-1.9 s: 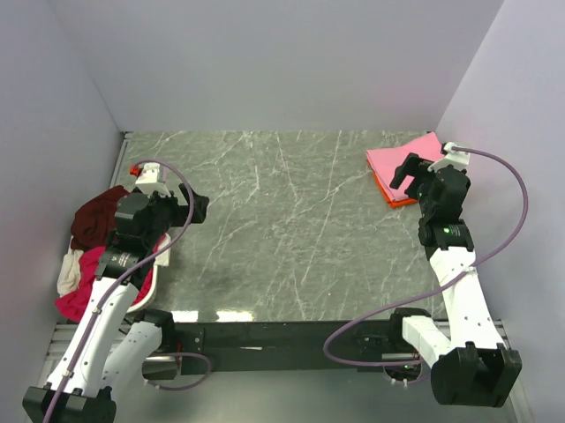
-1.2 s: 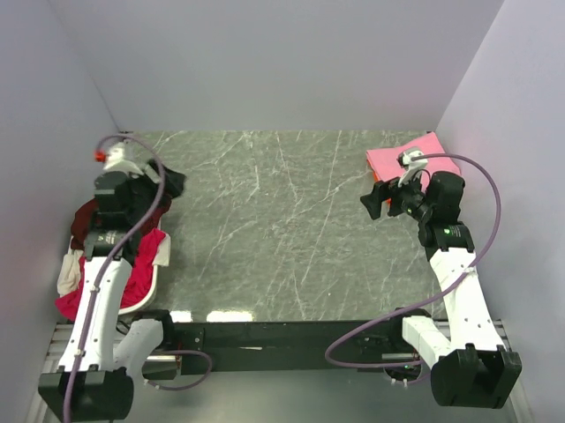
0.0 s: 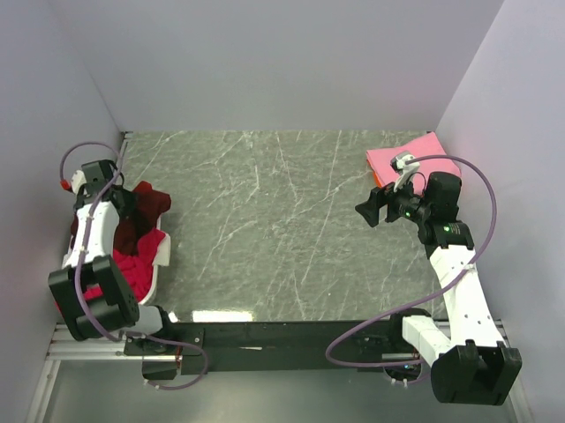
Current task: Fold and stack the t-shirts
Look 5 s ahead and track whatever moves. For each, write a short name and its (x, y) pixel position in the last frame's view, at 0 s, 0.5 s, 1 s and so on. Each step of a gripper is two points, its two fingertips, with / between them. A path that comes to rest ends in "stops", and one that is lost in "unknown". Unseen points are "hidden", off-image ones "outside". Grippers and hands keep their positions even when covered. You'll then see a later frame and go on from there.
maroon t-shirt: (119, 219) (110, 184) (170, 157) (231, 131) (275, 146) (284, 216) (284, 221) (284, 222) (284, 222) (283, 220) (285, 210)
robot's left gripper: (132, 204)/(132, 204) (86, 134)/(86, 134) (61, 51)/(61, 51) (162, 0)/(162, 0) (261, 46)/(261, 46) (205, 177)/(222, 163) (258, 202)/(277, 205) (282, 205)/(299, 211) (287, 203)/(298, 204) (291, 200)/(291, 200) (267, 175)/(267, 175)
robot's right gripper: (357, 206)/(379, 193) (357, 205)/(379, 193) (357, 206)/(379, 193) (357, 206)/(379, 193) (357, 206)/(379, 193) (352, 219)/(368, 203) (332, 231)/(339, 217) (322, 217)/(329, 211) (315, 219)/(323, 215) (316, 212)/(316, 212) (328, 182)/(328, 182)

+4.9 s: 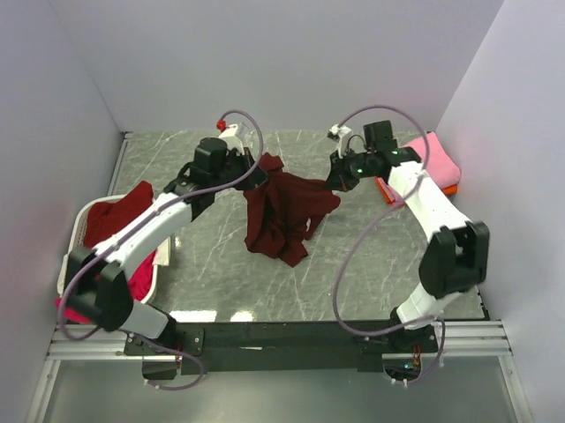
maroon t-shirt: (284, 210) (288, 213) (291, 229) (301, 216) (301, 216) (299, 211) (287, 178) (276, 145) (266, 111) (287, 193) (290, 247)
robot's left gripper: (268, 176)/(268, 176) (246, 185)/(246, 185) (252, 176)/(252, 176) (237, 154)/(254, 146) (254, 246)/(272, 248) (243, 262)/(263, 265) (252, 258)/(252, 258) (219, 205)/(219, 205) (139, 55)/(139, 55) (197, 211)/(197, 211) (218, 248)/(228, 254)
robot's right gripper: (325, 187)/(325, 187) (340, 166)/(340, 166) (344, 158)/(344, 158) (354, 160)/(366, 157) (331, 252)/(335, 239) (327, 254)/(332, 241) (331, 247)/(331, 247) (342, 168)/(342, 168) (358, 61)/(358, 61) (369, 219)/(369, 219) (389, 254)/(402, 241)

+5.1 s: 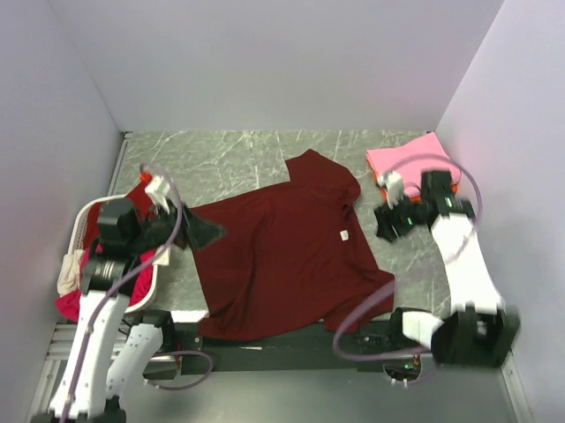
robot's left gripper: (213, 225)/(225, 228) (230, 223)/(242, 219) (229, 224)/(241, 219) (227, 229)/(239, 224) (206, 196)/(223, 190) (191, 193)/(204, 187) (192, 205)/(206, 199) stops
robot's right gripper: (376, 234)/(387, 224) (341, 200)/(351, 197) (348, 205)/(351, 204) (376, 183)/(376, 183) (364, 186)/(373, 179) (332, 149)/(341, 145) (335, 171)/(343, 167) (338, 182)/(342, 181) (335, 220)/(336, 220) (341, 175)/(348, 172) (336, 185)/(336, 185)

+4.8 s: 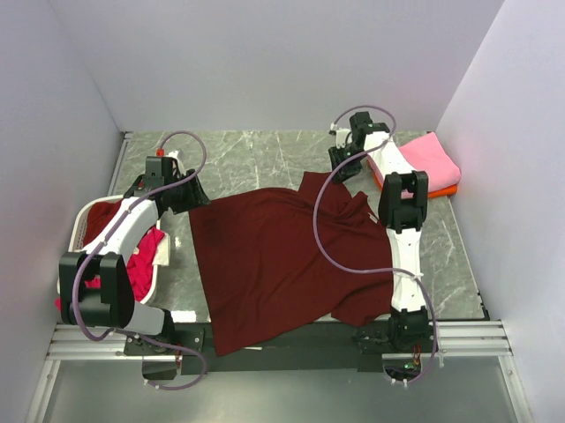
robot's right gripper: (333, 183)/(340, 181) (329, 183)/(329, 183) (291, 233)/(297, 224) (305, 175)/(313, 169) (312, 208)/(320, 202) (314, 225)/(319, 220) (308, 238)/(313, 224) (284, 239)/(289, 225) (285, 246)/(289, 234) (285, 246)/(289, 237) (282, 242)/(285, 233)

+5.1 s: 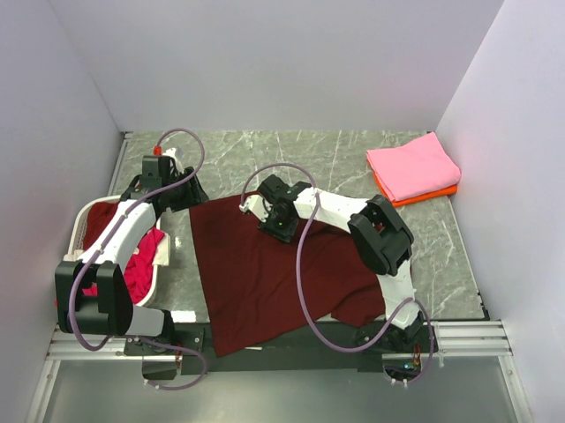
maroon t-shirt: (290, 262) (290, 262) (290, 262) (290, 262) (292, 260) (295, 256) (296, 255) stops
robot's right gripper: (282, 242)/(285, 234) (285, 236)/(286, 234) (285, 238)/(287, 233) (286, 235)/(288, 231) (287, 237)/(287, 235) (294, 226)/(294, 226) (296, 224)/(297, 222) (297, 223)/(297, 223) (318, 188)/(318, 188) (328, 172)/(328, 172) (329, 173)/(329, 173)

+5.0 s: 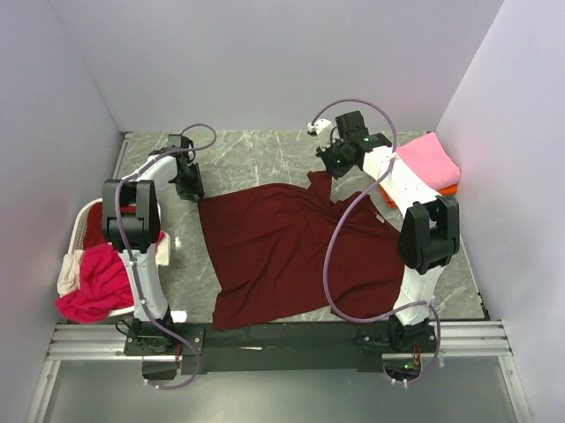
maroon t-shirt: (298, 252) (298, 252) (286, 226) (267, 173) (311, 158) (306, 208) (282, 221) (269, 220) (269, 218) (268, 221) (268, 224)
robot's left gripper: (197, 200)/(203, 198) (201, 199)/(201, 199) (190, 174)/(190, 174) (143, 96)/(143, 96) (75, 77)/(75, 77) (125, 106)/(125, 106) (190, 166)/(190, 166) (183, 152)/(183, 152) (177, 149)/(177, 149) (179, 148)/(179, 148) (175, 159)/(175, 159)
robot's right gripper: (329, 173)/(329, 173) (333, 172)/(333, 172) (340, 139)/(340, 139) (380, 71)/(380, 71) outside (463, 22)/(463, 22) (334, 119)/(334, 119) (330, 115)/(330, 115) (329, 104)/(329, 104) (328, 134)/(328, 134) (334, 131)/(334, 131)

